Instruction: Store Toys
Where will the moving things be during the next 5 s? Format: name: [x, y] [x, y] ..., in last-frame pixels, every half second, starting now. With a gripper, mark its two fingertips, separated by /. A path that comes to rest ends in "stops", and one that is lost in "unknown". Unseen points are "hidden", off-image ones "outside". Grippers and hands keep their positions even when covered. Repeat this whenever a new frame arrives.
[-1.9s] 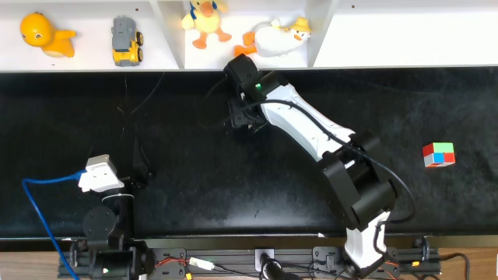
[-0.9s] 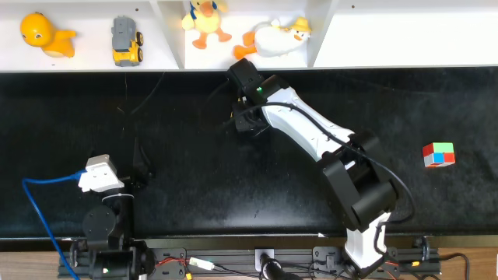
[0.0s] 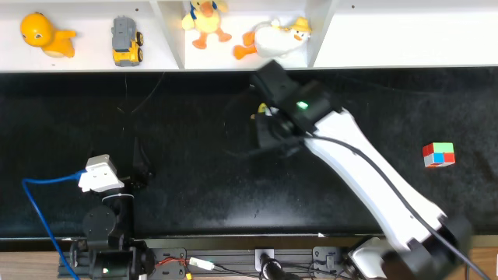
yellow rattle drum: [265, 119] [344, 116] [364, 82] [356, 63] [350, 46] [347, 35] stops
robot's right gripper: [273, 136]/[273, 136] [344, 132]/[344, 132] [359, 99]/[359, 99] [351, 83]/[351, 83] [349, 61]/[349, 61] [345, 47]/[345, 47] [338, 46]/[346, 46] [326, 57]/[363, 57] [351, 96]/[395, 104] [402, 129]/[437, 161] [452, 140]/[465, 184]

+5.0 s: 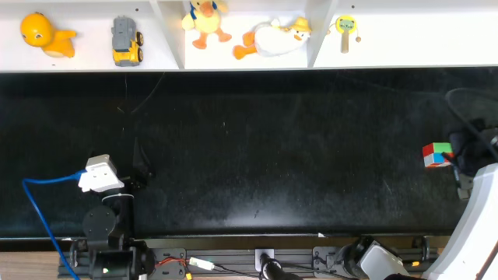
Rubik's cube: [439, 155] [439, 155] [439, 155] [439, 155] [439, 156] [438, 158] [438, 159] hidden hidden hidden [437, 70]
robot's right gripper: [452, 140]/[465, 184] [455, 136]/[465, 177] [445, 138]/[456, 175] [445, 135]/[457, 171] [436, 141]/[447, 173] [435, 143]/[444, 170] [436, 150]/[442, 166] [434, 150]/[441, 165] [447, 98]/[462, 108] [440, 71]/[458, 75] [425, 54]/[444, 57]

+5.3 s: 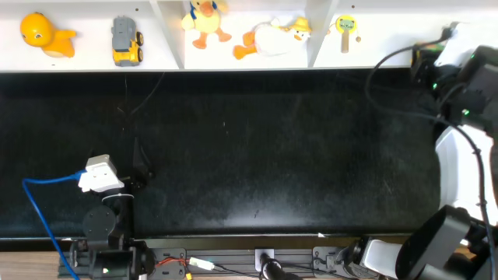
Rubik's cube: [429, 58] [432, 54] [429, 51] [422, 40] [418, 36] stops
robot's right gripper: [415, 48]/[433, 49] [423, 46]/[442, 45] [419, 43]/[437, 42] [411, 26]/[428, 25] [408, 27]/[425, 27] [396, 30]/[432, 31] [404, 45]/[447, 46] [387, 102]/[430, 106] [374, 126]/[410, 138] [367, 102]/[411, 100] [345, 133]/[387, 132]

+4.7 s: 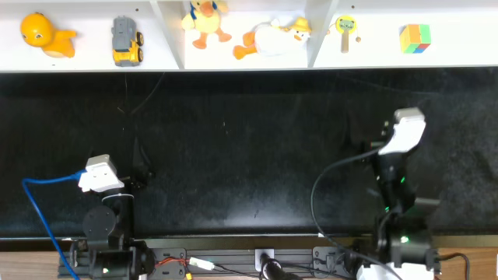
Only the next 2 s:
robot's right gripper: [349, 111]/[394, 105] [345, 138]/[385, 138] [340, 140]/[380, 138] stops

